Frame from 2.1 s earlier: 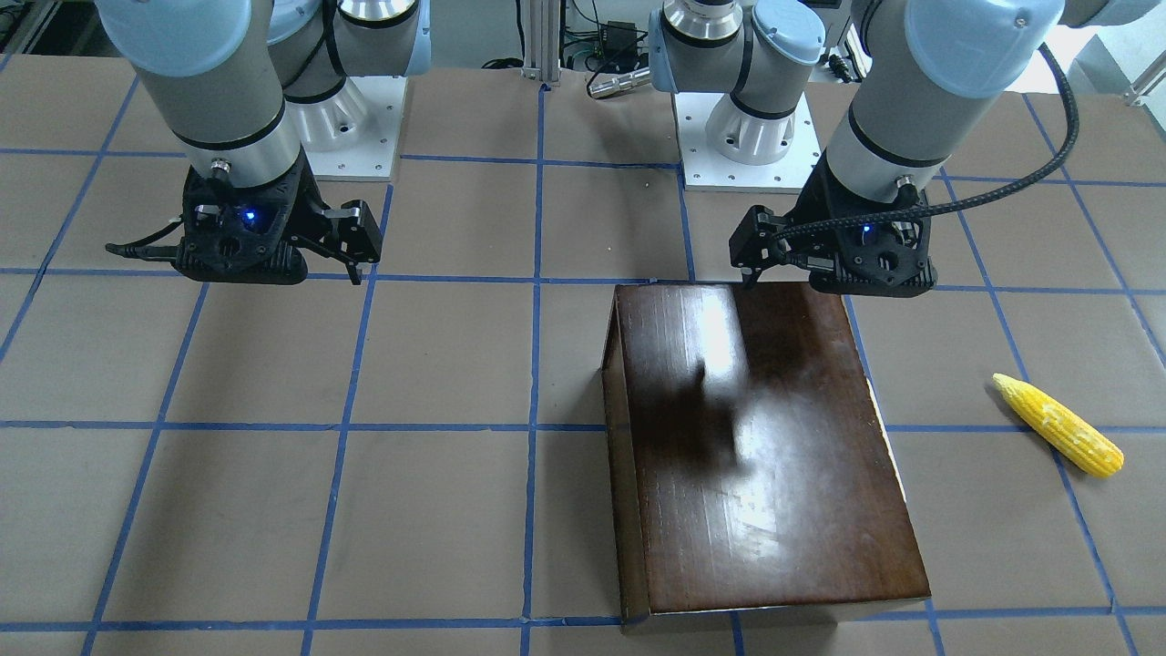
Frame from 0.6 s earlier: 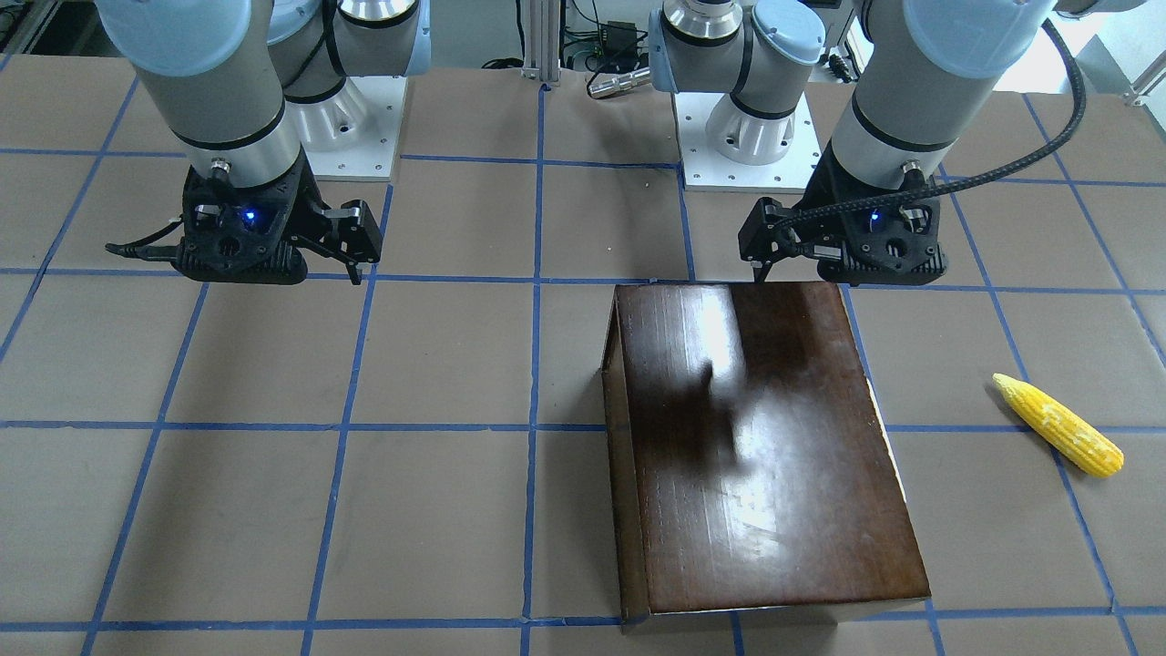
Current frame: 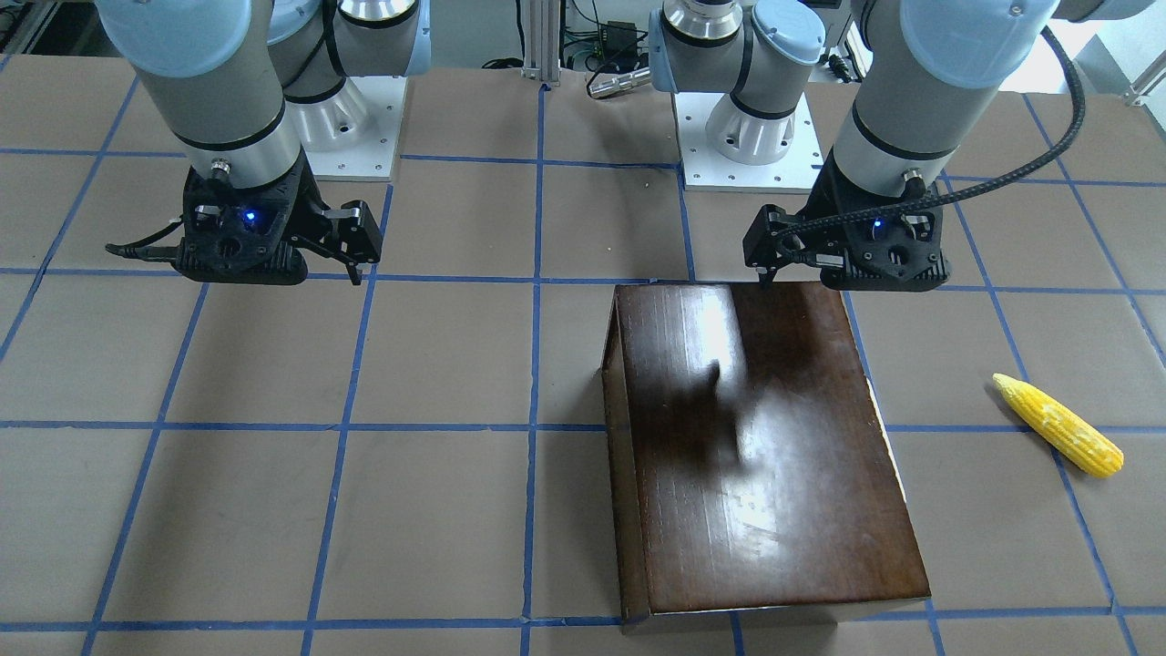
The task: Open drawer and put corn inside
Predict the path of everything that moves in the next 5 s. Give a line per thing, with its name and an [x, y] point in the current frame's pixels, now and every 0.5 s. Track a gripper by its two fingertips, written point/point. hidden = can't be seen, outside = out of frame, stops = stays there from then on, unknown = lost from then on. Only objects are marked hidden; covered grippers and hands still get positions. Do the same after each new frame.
robot's left gripper: [850, 284]/[764, 283] [848, 289]/[762, 288] [906, 308]/[822, 309] [1017, 330]/[934, 324] [1036, 373]/[966, 362] [998, 413]/[938, 399] [958, 436]/[905, 421] [936, 446]/[887, 431] [924, 452]/[877, 436] [913, 455]/[866, 439] [910, 457]/[862, 440]

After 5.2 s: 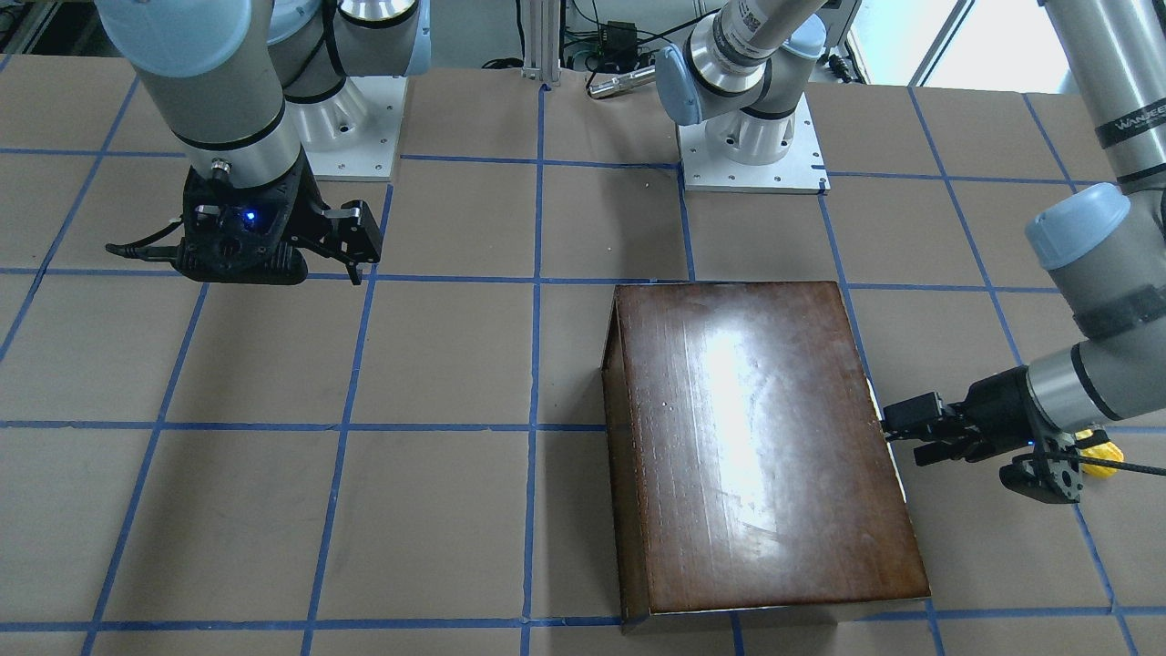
wooden drawer with white handle: hidden hidden hidden [838, 443] [844, 443] [853, 443] [861, 443] [870, 443] [887, 443] [904, 442] [921, 441]
dark wooden cabinet: [756, 448] [756, 448] [756, 448] [757, 448] [760, 448] [760, 448] [760, 448] [760, 448] [770, 449] [781, 450] [795, 448]
robot's left gripper: [910, 458]/[863, 441] [914, 461]/[867, 443] [926, 463]/[877, 444] [937, 462]/[885, 441] [943, 463]/[890, 442] [955, 470]/[902, 448] [970, 471]/[916, 447] [981, 472]/[927, 448] [998, 468]/[943, 445] [1015, 469]/[959, 444] [1037, 469]/[978, 442]

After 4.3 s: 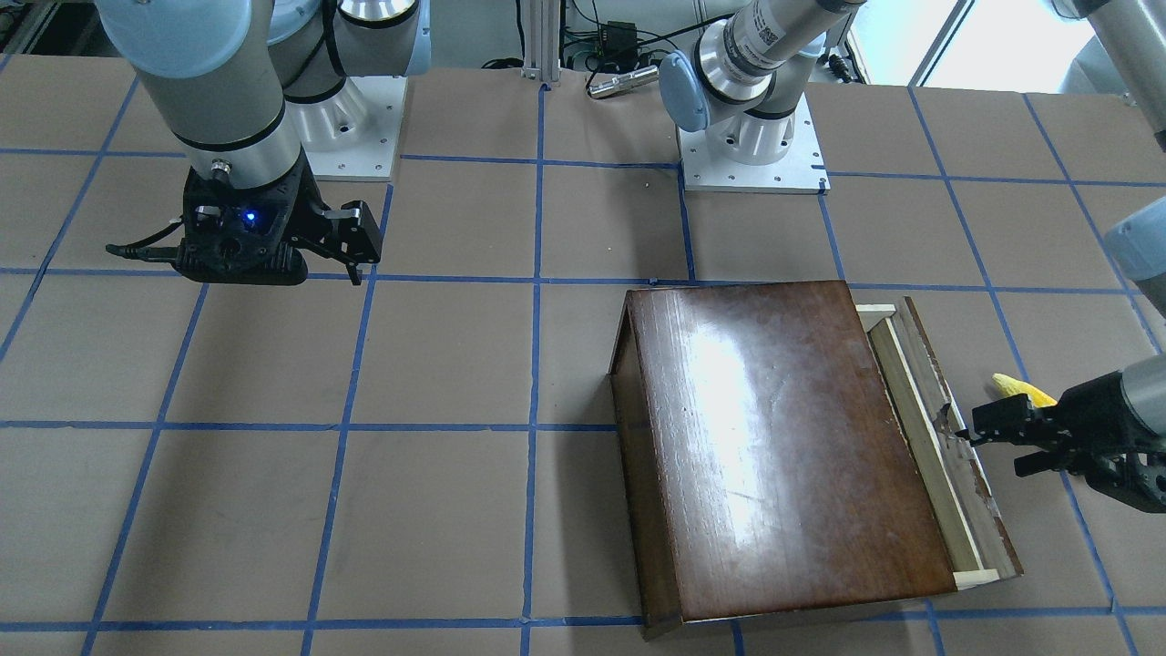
wooden drawer with white handle: [898, 443] [915, 442] [932, 440] [948, 439] [955, 439] [962, 439] stops
dark wooden cabinet: [776, 450] [790, 449] [803, 448] [817, 447] stops
robot's left gripper: [1010, 469]/[954, 445] [1027, 468]/[969, 442] [1053, 469]/[992, 441] [1077, 470]/[1012, 439] [1095, 473]/[1027, 438] [1127, 466]/[1058, 430] [1163, 437]/[1091, 418] outside/[1129, 419] [1143, 401]/[1102, 427] [1100, 408]/[1069, 442] [1072, 422]/[1052, 445]

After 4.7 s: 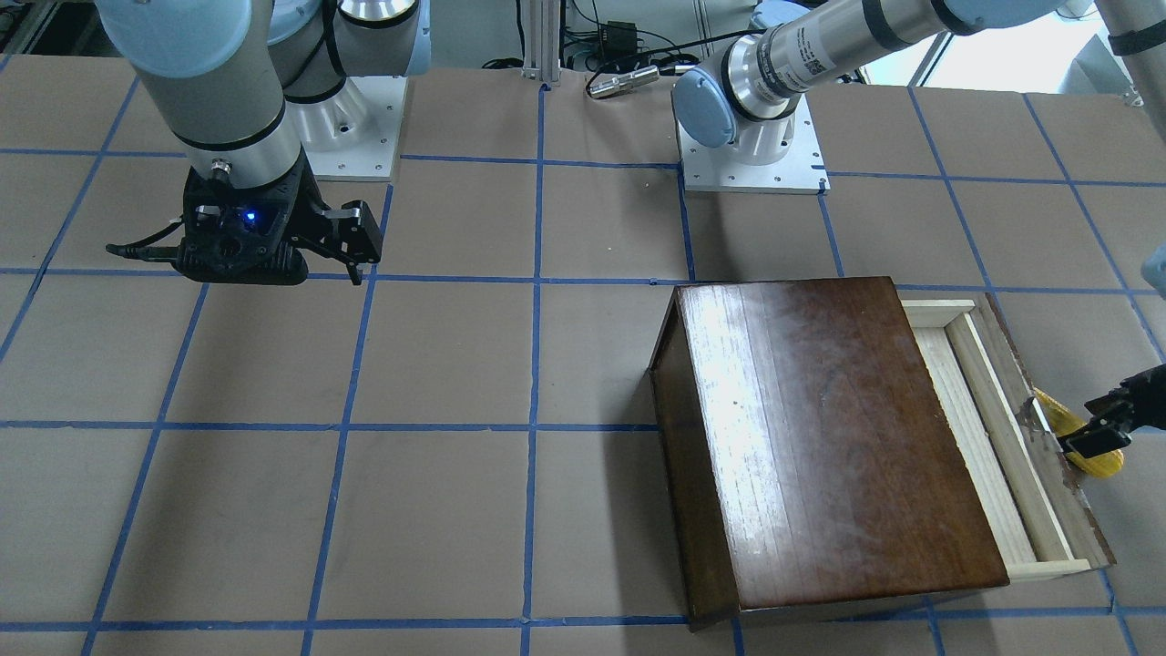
yellow corn cob: [1058, 426] [1092, 401] [1125, 376] [1158, 351] [1112, 372] [1060, 395] [1009, 418] [988, 434] [974, 443] [961, 450] [951, 456]
robot's left gripper: [1087, 413]/[1057, 447] [1070, 425]/[1054, 442] [1123, 423]/[1105, 435] outside [1116, 386]/[1091, 384] [1039, 401]/[1016, 399] [1013, 430]/[991, 427] [987, 450]/[967, 447] [999, 448]/[952, 443] [1037, 433]/[952, 421] [993, 392]/[898, 382]

